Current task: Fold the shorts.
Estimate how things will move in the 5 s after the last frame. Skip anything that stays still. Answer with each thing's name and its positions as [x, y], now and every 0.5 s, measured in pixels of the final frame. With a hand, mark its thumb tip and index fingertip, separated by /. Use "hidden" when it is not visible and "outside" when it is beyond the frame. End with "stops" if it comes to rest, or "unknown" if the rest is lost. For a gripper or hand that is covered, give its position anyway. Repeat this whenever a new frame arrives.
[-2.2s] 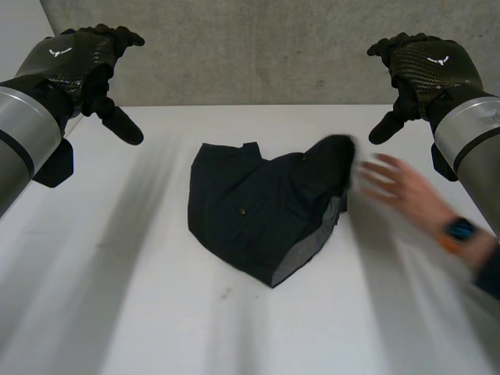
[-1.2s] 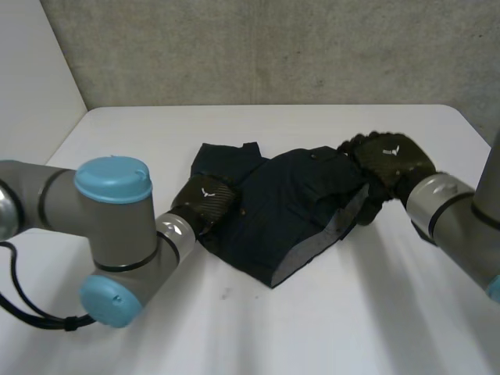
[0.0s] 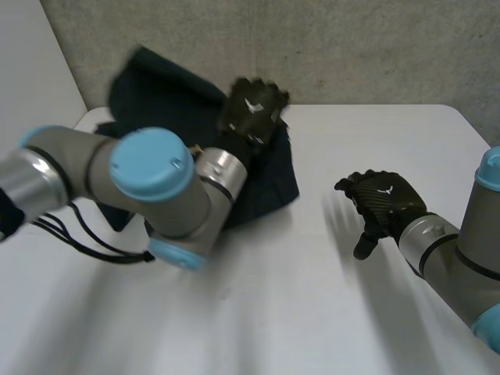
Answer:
dark shorts: [195, 147] [213, 161] [232, 175] [250, 193] [265, 221] [265, 221] [265, 223] [250, 204] [252, 213] stops
left robot hand: [270, 144]/[285, 105] [245, 174]/[260, 137] [220, 204]/[236, 169] [205, 231]/[223, 193] [229, 250]/[250, 191] [246, 284]/[264, 208] [250, 263]/[266, 217] [153, 188]/[161, 167] [133, 199]/[143, 141] [156, 282]/[175, 218] [160, 274]/[177, 226]
right robot hand: [359, 256]/[336, 187] [344, 226]/[324, 171] [329, 195]/[312, 155] [317, 169]/[301, 135] [323, 187]/[303, 128] [344, 288]/[333, 224] [315, 279]/[300, 237] [328, 193]/[313, 165] [334, 182]/[311, 137] [338, 277]/[315, 209] [338, 267]/[319, 211]

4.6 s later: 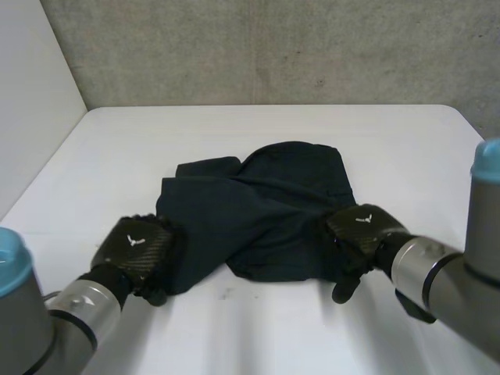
dark shorts: [254, 216] [255, 212] [257, 207] [252, 142] [255, 118] [265, 192] [265, 190] [259, 154] [250, 127] [251, 209] [250, 229]
left robot hand: [161, 302]/[182, 238] [160, 267]/[176, 222] [159, 233]/[169, 206] [128, 128]/[134, 118] [121, 118]/[127, 104] [163, 234]/[173, 207] [173, 193]/[181, 170] [164, 144]/[171, 122] [140, 159]/[151, 131] [148, 293]/[168, 259] [170, 249]/[186, 218]
right robot hand: [338, 300]/[316, 228] [338, 259]/[319, 206] [337, 218]/[322, 185] [348, 121]/[336, 103] [347, 123]/[331, 103] [340, 229]/[320, 201] [344, 190]/[328, 165] [339, 139]/[324, 115] [331, 137]/[312, 110] [342, 255]/[316, 224] [351, 276]/[324, 245]

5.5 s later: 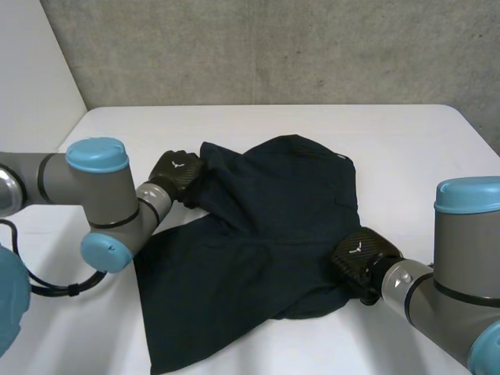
dark shorts: [248, 250] [242, 244] [242, 242] [244, 240] [244, 240] [244, 234] [244, 228] [244, 221] [270, 273] [287, 223] [297, 216]
left robot hand: [192, 205]/[204, 177] [158, 198]/[167, 178] [146, 198]/[155, 152] [167, 352]/[190, 293] [170, 357]/[184, 322] [163, 328]/[174, 300] [154, 290]/[164, 264] [144, 252]/[153, 228] [156, 362]/[176, 327] [199, 177]/[207, 159] [211, 177]/[224, 129]
right robot hand: [360, 298]/[333, 266] [351, 293]/[320, 255] [337, 268]/[309, 234] [328, 241]/[305, 211] [331, 247]/[307, 216] [339, 253]/[316, 219] [347, 258]/[326, 221] [355, 264]/[337, 223] [400, 323]/[364, 285] [361, 185]/[348, 168] [377, 172]/[360, 117]

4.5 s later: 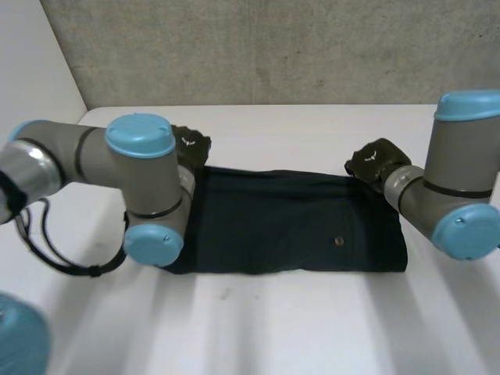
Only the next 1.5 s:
dark shorts: [287, 223] [297, 216] [303, 218] [310, 220]
left robot hand: [199, 177]/[207, 159] [211, 177]/[224, 129] [193, 199]/[205, 139] [175, 222]/[186, 150]
right robot hand: [361, 185]/[348, 168] [377, 172]/[360, 117] [360, 180]/[341, 138] [342, 188]/[321, 160]

